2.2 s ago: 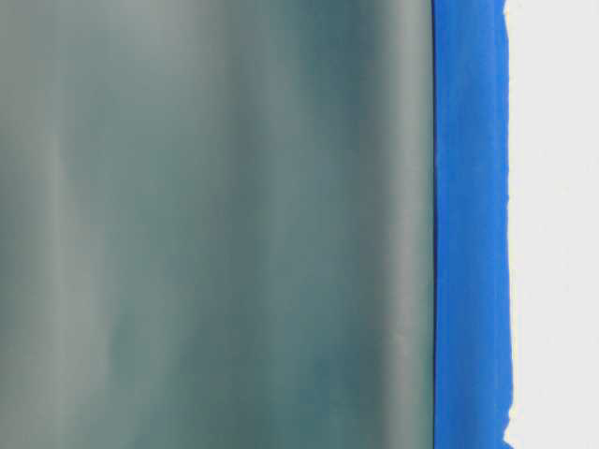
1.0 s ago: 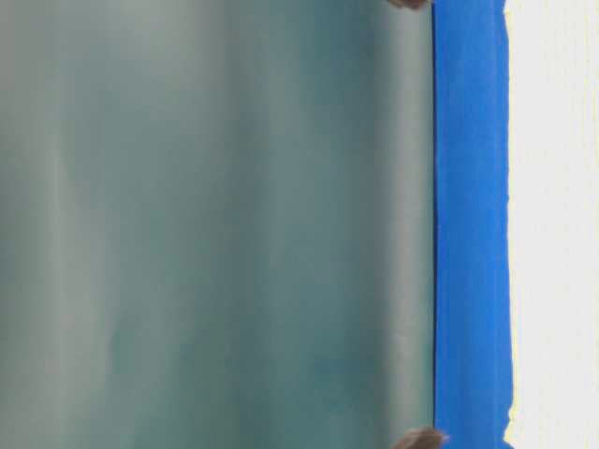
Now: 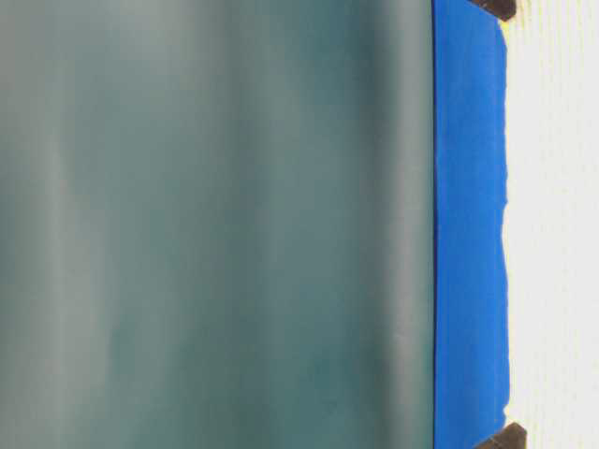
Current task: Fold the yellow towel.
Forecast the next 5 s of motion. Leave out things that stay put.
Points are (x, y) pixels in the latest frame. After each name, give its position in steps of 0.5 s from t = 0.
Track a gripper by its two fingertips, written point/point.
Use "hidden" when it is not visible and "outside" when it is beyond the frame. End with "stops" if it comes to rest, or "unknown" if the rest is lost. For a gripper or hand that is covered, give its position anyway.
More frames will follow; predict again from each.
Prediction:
yellow checked towel: (556, 224) (549, 224) (540, 222) (556, 223) (584, 224) (594, 219) (593, 215) stops
left gripper: (525, 431)/(518, 425) (505, 427)/(497, 420) (498, 430)/(490, 422) outside outside outside outside outside outside outside outside
right gripper: (514, 14)/(506, 20) (489, 8)/(480, 14) outside outside outside outside outside outside outside outside outside

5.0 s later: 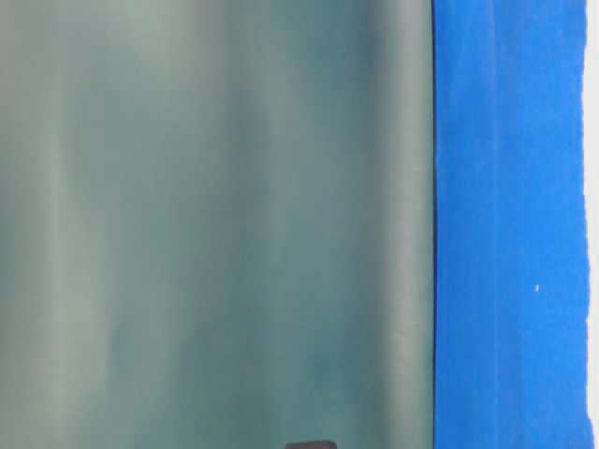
yellow checked towel: (592, 213) (560, 218) (532, 210) (524, 147) (516, 84) (502, 64) (505, 73) (527, 116) (535, 160) (538, 190) (545, 213)
left gripper: outside outside outside outside (451, 19)/(432, 9) (434, 1)/(420, 0) (466, 0)/(452, 0) (553, 26)/(532, 20) (597, 115)/(586, 106) (597, 184)/(597, 170) (572, 227)/(568, 209)
right gripper: outside outside outside outside (352, 114)/(345, 120) (348, 127)/(342, 133) (367, 129)/(361, 134) (387, 160)/(380, 167) (403, 208)/(395, 216) (414, 233)/(405, 241) (405, 229)/(395, 237)

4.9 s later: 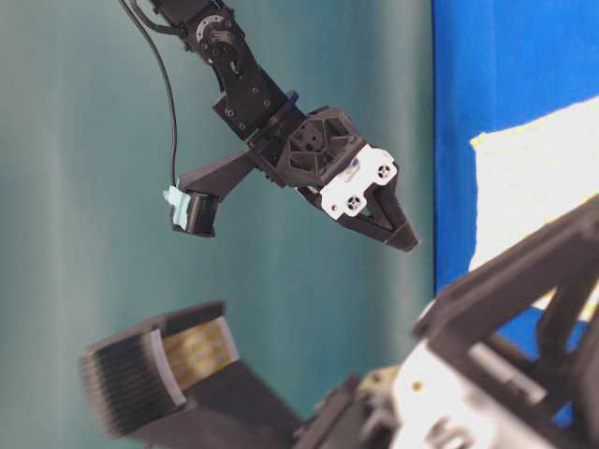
yellow checked towel: (545, 213) (545, 213) (545, 213) (545, 213) (545, 213) (545, 213) (543, 214) (534, 217) (522, 220) (527, 220) (549, 224)
left gripper: (597, 210)/(597, 192) (448, 302)/(429, 288) (385, 305)/(373, 296) (394, 304)/(380, 296) (435, 290)/(424, 283) (477, 277)/(468, 270) (499, 270)/(493, 264) (476, 270)/(470, 265) (451, 271)/(445, 266) (479, 285)/(469, 278) (538, 311)/(525, 302)
right gripper: (419, 242)/(410, 251) (337, 169)/(327, 174) (340, 78)/(328, 88) (384, 89)/(372, 99) (428, 117)/(417, 126) (472, 145)/(462, 153) (496, 161)/(488, 168) (476, 164)/(468, 171) (444, 170)/(435, 177) (468, 158)/(458, 167) (545, 131)/(533, 142)

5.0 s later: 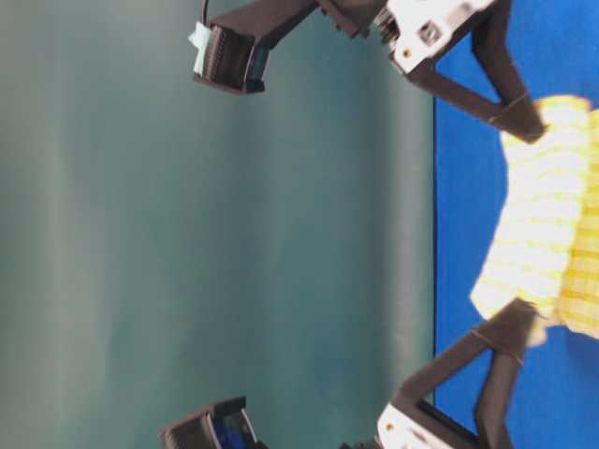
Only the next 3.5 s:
yellow checked towel: (548, 224) (576, 224) (580, 221) stops
left gripper: (537, 311)/(524, 301) (597, 335)/(597, 326) (597, 379)/(597, 369) (597, 365)/(597, 348) (451, 443)/(437, 433) outside outside outside
right gripper: (545, 131)/(533, 142) (597, 112)/(590, 123) (597, 108)/(597, 117) (597, 101)/(597, 123) (359, 34)/(340, 43) outside outside outside

